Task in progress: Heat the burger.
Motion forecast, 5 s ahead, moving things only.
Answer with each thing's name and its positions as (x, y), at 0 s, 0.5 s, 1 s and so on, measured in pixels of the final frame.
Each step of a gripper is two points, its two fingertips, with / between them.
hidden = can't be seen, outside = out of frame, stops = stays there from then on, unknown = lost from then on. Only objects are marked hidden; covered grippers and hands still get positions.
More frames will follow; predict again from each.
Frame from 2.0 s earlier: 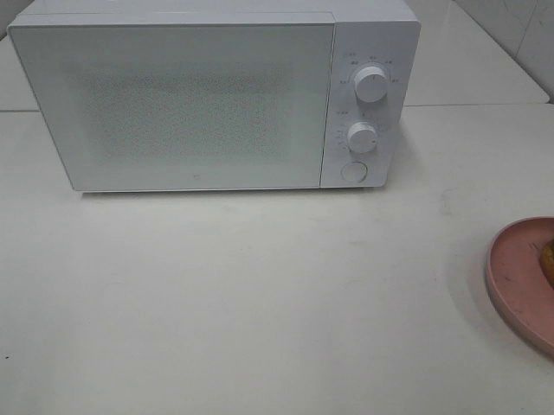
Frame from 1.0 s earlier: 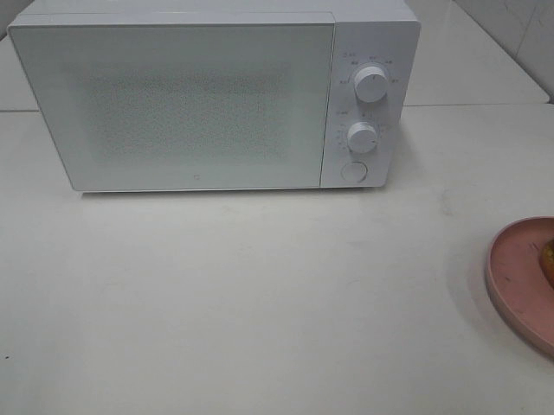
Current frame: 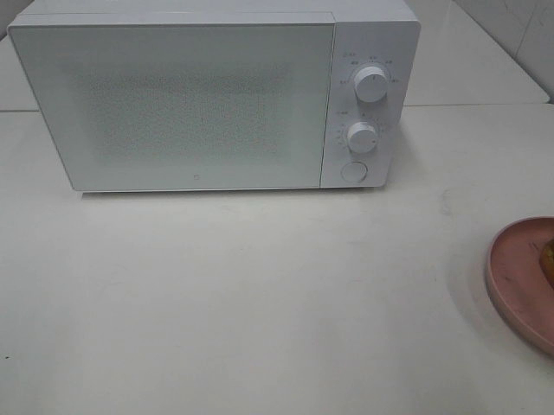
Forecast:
black robot gripper: outside (511, 160)/(515, 164) (468, 136)/(474, 139) (428, 151)/(435, 153) (397, 175)/(403, 176) (371, 203)/(377, 203) (365, 205)/(371, 207) (381, 198)/(386, 202) (385, 205)/(389, 212) (379, 201)/(382, 208) (366, 189)/(368, 196)

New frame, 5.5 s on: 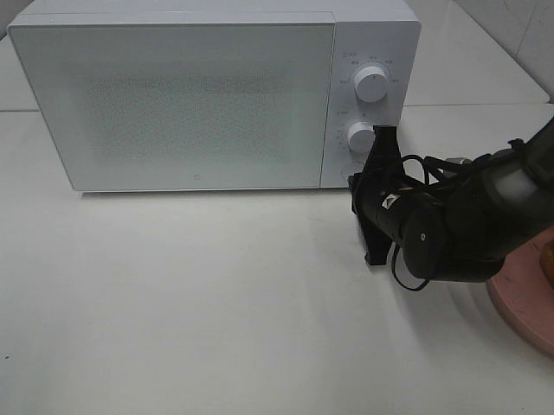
white microwave door: (179, 105) (179, 105) (179, 105) (179, 105) (179, 106) (179, 108) (158, 146) (112, 182) (91, 193) stops
black robot gripper: (352, 178)/(355, 184) (349, 173)/(352, 179) (348, 170)/(350, 175) (349, 169)/(352, 174) (351, 168)/(354, 173) (351, 166)/(353, 172) (351, 166)/(353, 171) (351, 165)/(353, 170) (351, 164)/(354, 170) (356, 185)/(356, 197) (361, 213)/(358, 231)

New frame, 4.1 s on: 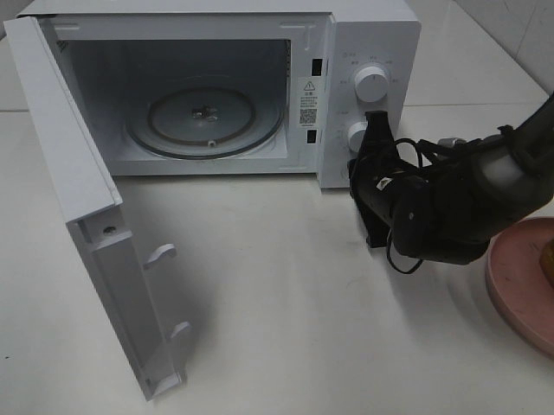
black robot gripper: (351, 163)/(354, 169) (357, 191)/(356, 203) (362, 218)/(358, 237) (367, 246)/(360, 271) (387, 268)/(371, 290) (455, 271)/(432, 289) (528, 268)/(486, 286) (526, 278)/(479, 301) (542, 275)/(474, 301) (541, 289)/(464, 311) (536, 295)/(481, 314)

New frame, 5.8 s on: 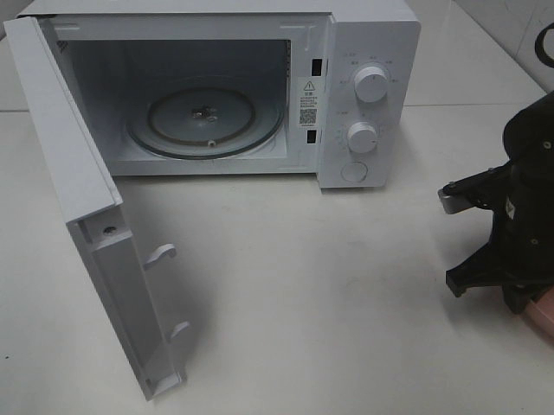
pink plate: (551, 287) (552, 285) hidden hidden hidden (526, 252) (479, 238) (437, 210) (393, 199) (345, 205) (317, 206)
burger: hidden hidden hidden hidden hidden (522, 204) (464, 191) (411, 164) (360, 155) (308, 165) (277, 165)
black robot gripper: (532, 296)/(517, 310) (544, 300)/(532, 314) (552, 297)/(545, 311) (549, 298)/(544, 313) (544, 301)/(539, 318) (511, 292)/(508, 310) (489, 276)/(486, 293) (460, 250)/(458, 267) (426, 239)/(424, 256) (391, 245)/(390, 261) (368, 240)/(367, 257)

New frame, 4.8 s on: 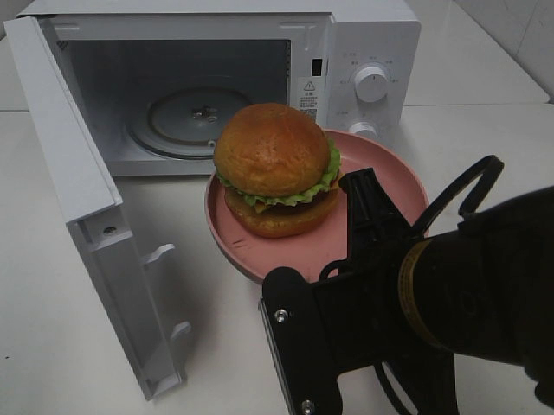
pink plate: (317, 209) (312, 194) (310, 189) (303, 199) (299, 203) (300, 200) (284, 191) (261, 178) (234, 160) (223, 151) (212, 144)
burger: (276, 170) (274, 156) (275, 153) (269, 166) (264, 172) (267, 168) (252, 160) (232, 147) (208, 128) (198, 122) (187, 117)
black robot gripper: (370, 248)/(369, 265) (363, 225)/(362, 241) (364, 212)/(363, 227) (369, 215)/(368, 229) (372, 215)/(371, 229) (374, 211)/(373, 225) (353, 203)/(353, 217) (324, 191)/(324, 204) (287, 171)/(287, 183) (268, 161)/(269, 173) (251, 153)/(252, 164)

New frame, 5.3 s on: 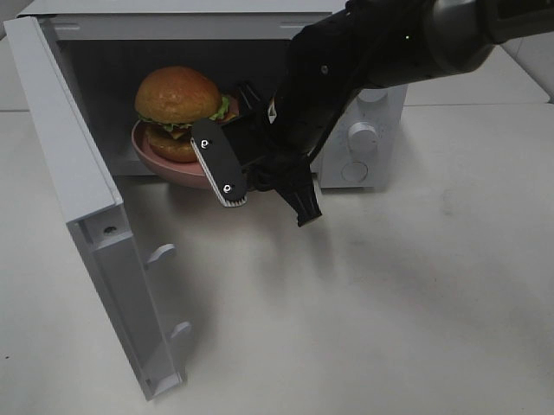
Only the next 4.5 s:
pink plate: (206, 140) (206, 128) (203, 118) (199, 115) stops
burger: (181, 114) (182, 102) (179, 93) (174, 87) stops
black robot gripper: (241, 149)/(241, 159) (234, 139)/(235, 149) (223, 131)/(224, 141) (213, 129)/(214, 139) (210, 127)/(210, 146) (217, 122)/(216, 158) (232, 118)/(231, 169) (248, 114)/(245, 180) (303, 133)/(295, 201) (358, 151)/(345, 221)

